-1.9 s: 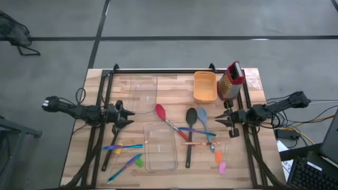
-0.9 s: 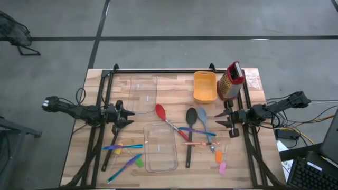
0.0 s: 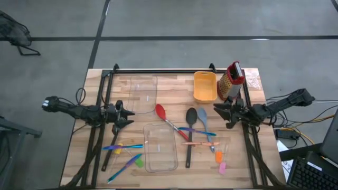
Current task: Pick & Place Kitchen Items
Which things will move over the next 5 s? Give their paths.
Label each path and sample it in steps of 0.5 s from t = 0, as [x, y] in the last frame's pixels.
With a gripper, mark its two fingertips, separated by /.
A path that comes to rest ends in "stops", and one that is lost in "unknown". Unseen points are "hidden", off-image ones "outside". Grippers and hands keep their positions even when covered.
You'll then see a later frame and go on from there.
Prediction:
iridescent knife: [197, 131] [197, 131] [197, 131] [197, 131] [197, 131] [197, 131] [197, 131] [197, 121] [197, 109] [198, 97] [200, 89]
robot's right gripper: [213, 108]/[213, 105] [204, 118]/[204, 113] [199, 123]/[202, 116] [198, 133]/[200, 125] [198, 135]/[200, 127] [198, 134]/[199, 129] [198, 133]/[199, 132] [197, 133]/[197, 132] [194, 123]/[194, 121] [199, 99]/[200, 98] [203, 84]/[204, 83]

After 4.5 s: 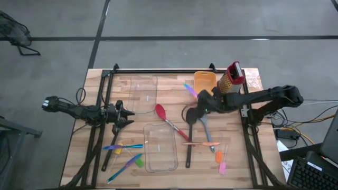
iridescent knife: [198, 97] [200, 89] [203, 83] stops
robot's right gripper: [199, 99]/[200, 98] [203, 84]/[204, 83] [203, 86]/[204, 85] [203, 87]/[205, 86] [202, 88]/[205, 85] [194, 97]/[197, 93] [189, 114]/[191, 107] [191, 139]/[192, 131] [195, 148]/[195, 140] [196, 146]/[196, 141] [197, 144]/[197, 143]

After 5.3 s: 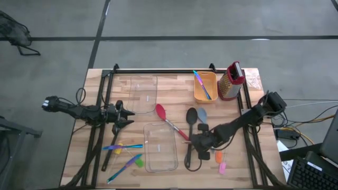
copper knife: [201, 143] [203, 120] [203, 90] [202, 84] [202, 84] [203, 82] [202, 84] stops
robot's right gripper: [196, 144]/[196, 143] [195, 120]/[196, 118] [199, 88]/[200, 87] [200, 83]/[201, 82] [200, 81]/[201, 80] [200, 80]/[201, 79] [200, 82]/[202, 80] [198, 81]/[202, 79] [195, 84]/[199, 81] [188, 95]/[191, 90] [187, 106]/[189, 102]

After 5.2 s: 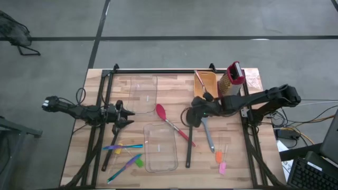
blue-gray spoon: [206, 128] [206, 128] [206, 128] [203, 127] [197, 125] [190, 123] [179, 123] [160, 127] [154, 137] [157, 142] [156, 144]
robot's right gripper: [191, 112]/[193, 108] [199, 120]/[202, 116] [203, 126]/[207, 122] [205, 128]/[207, 125] [206, 126]/[207, 125] [202, 124]/[203, 123] [175, 122]/[176, 121] [157, 129]/[157, 127] [152, 139]/[152, 137] [155, 144]/[156, 143] [155, 145]/[156, 142]

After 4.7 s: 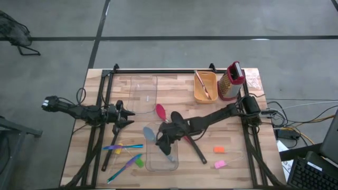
black spoon: [187, 135] [187, 135] [187, 135] [187, 135] [187, 135] [187, 135] [187, 135] [185, 136] [189, 133] [194, 129] [185, 121]
robot's right gripper: [156, 144]/[156, 143] [155, 145]/[156, 142] [169, 143]/[170, 138] [185, 137]/[188, 132] [188, 140]/[191, 136] [189, 140]/[192, 134] [189, 140]/[191, 136] [188, 139]/[189, 137] [192, 135]/[192, 135] [195, 133]/[195, 132] [189, 123]/[189, 123]

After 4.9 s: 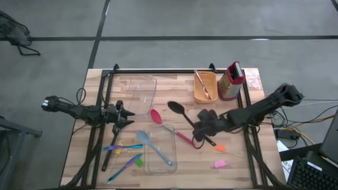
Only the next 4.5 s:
black spoon: [190, 121] [166, 122] [152, 129] [149, 132] [151, 133] [153, 140] [154, 143] stops
robot's right gripper: [193, 125]/[193, 125] [172, 129]/[172, 128] [157, 134]/[157, 134] [153, 137]/[154, 137] [156, 138]/[156, 138] [155, 141]/[156, 140] [157, 142]/[158, 139] [181, 137]/[182, 132] [187, 138]/[189, 132] [185, 138]/[187, 132]

